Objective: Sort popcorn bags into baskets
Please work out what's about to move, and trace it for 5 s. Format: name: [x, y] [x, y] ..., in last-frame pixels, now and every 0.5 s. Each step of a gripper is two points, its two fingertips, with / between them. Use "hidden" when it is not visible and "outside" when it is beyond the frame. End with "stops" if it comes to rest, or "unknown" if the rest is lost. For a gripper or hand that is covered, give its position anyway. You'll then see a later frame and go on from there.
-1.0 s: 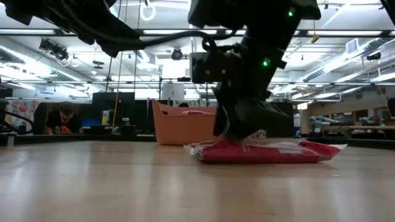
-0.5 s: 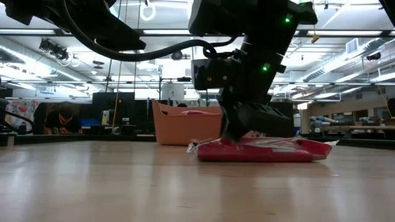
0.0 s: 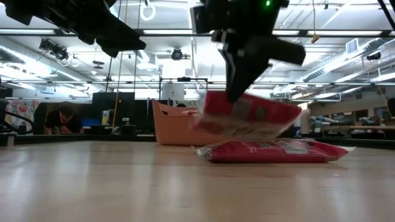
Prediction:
red and tan popcorn bag: [247, 116] [230, 100] [214, 84] [204, 111] stops
red plastic-wrapped popcorn bag: [273, 151] [273, 151] [273, 151] [273, 151] [273, 151] [273, 151] [283, 149] [278, 139] [256, 107] [208, 36] [205, 64]
robot's left gripper: [146, 45]/[141, 38] [146, 45]/[141, 38] [145, 48]/[140, 42] [144, 49]/[139, 43] [141, 57]/[136, 50] stops
robot's right gripper: [230, 101]/[229, 100] [213, 55]/[213, 54] [202, 72]/[202, 72] [201, 81]/[204, 83] [215, 83]/[213, 87] [218, 128]/[215, 126] [216, 153]/[212, 149] [218, 153]/[217, 153] [207, 95]/[207, 95] [181, 5]/[181, 5] [187, 46]/[187, 46]

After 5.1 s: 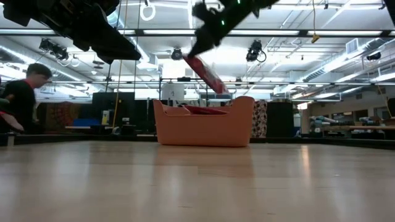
red plastic-wrapped popcorn bag: [206, 74] [216, 102] [213, 106] stops
robot's left gripper: [141, 56]/[136, 50] [141, 56]/[136, 50] [141, 56]/[136, 50] [141, 57]/[136, 50] [136, 26]/[130, 16] [111, 22]/[103, 11] [100, 22]/[92, 12] [98, 23]/[91, 13] [99, 19]/[93, 11] stops
robot's right gripper: [190, 56]/[190, 55] [203, 89]/[203, 90] [192, 62]/[194, 64] [236, 46]/[237, 49] [265, 43]/[267, 47] [280, 37]/[280, 43] [287, 54]/[287, 60] [290, 67]/[290, 72] [291, 68]/[290, 73] [294, 61]/[292, 67] [294, 61]/[292, 67]

